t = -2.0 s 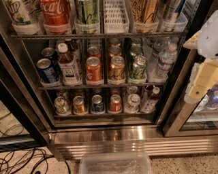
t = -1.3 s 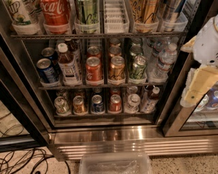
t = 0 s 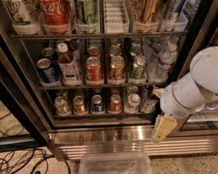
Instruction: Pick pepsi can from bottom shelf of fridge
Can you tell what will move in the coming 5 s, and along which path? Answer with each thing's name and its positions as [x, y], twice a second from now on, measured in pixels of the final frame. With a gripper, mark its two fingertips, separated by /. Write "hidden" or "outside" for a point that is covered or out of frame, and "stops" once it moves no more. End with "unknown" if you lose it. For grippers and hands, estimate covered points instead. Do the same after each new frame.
robot gripper: [154, 141]/[153, 91] [150, 145]/[149, 97] [139, 153]/[141, 109] [131, 154]/[137, 112] [126, 153]/[133, 113] [118, 157]/[128, 118] [107, 155]/[124, 119] [98, 149]/[121, 116] [93, 145]/[119, 115] [90, 143]/[118, 115] [89, 142]/[117, 115]

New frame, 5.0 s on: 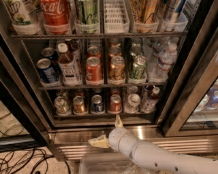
robot gripper: [89, 142]/[117, 115] [86, 136]/[112, 114] [87, 127]/[104, 114] [88, 127]/[106, 113] [89, 126]/[108, 112] [89, 125]/[110, 111] [87, 125]/[109, 110] [87, 120]/[106, 108] [86, 118]/[104, 108] [86, 115]/[104, 106] [87, 113]/[104, 105]

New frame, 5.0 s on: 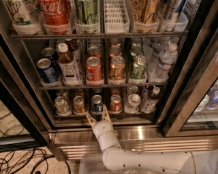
blue pepsi can: [98, 104] [98, 104] [97, 104] [97, 104] [97, 104] [97, 104] [97, 104] [96, 101] [97, 101] [99, 101] [101, 108]
blue pepsi can: [98, 95] [98, 95] [98, 95] [98, 95] [98, 95] [98, 95] [98, 95] [98, 95] [98, 95] [98, 96] [97, 102]
robot gripper: [87, 113]/[104, 105] [88, 109]/[105, 102] [88, 106]/[105, 100] [88, 105]/[105, 100] [89, 105]/[105, 100] [89, 105]/[104, 100] [89, 105]/[104, 100] [88, 102]/[103, 97] [88, 101]/[104, 96] [90, 101]/[106, 96] [92, 107]/[109, 102]

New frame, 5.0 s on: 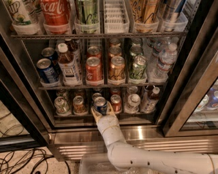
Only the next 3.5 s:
blue pepsi can: [101, 108] [102, 113] [103, 116] [103, 116] [103, 116] [103, 116] stops
robot gripper: [92, 107]/[109, 102] [94, 113]/[110, 106] [94, 117]/[110, 108] [94, 118]/[109, 108] [94, 119]/[108, 108] [94, 120]/[107, 107] [95, 119]/[106, 107] [94, 118]/[105, 106]

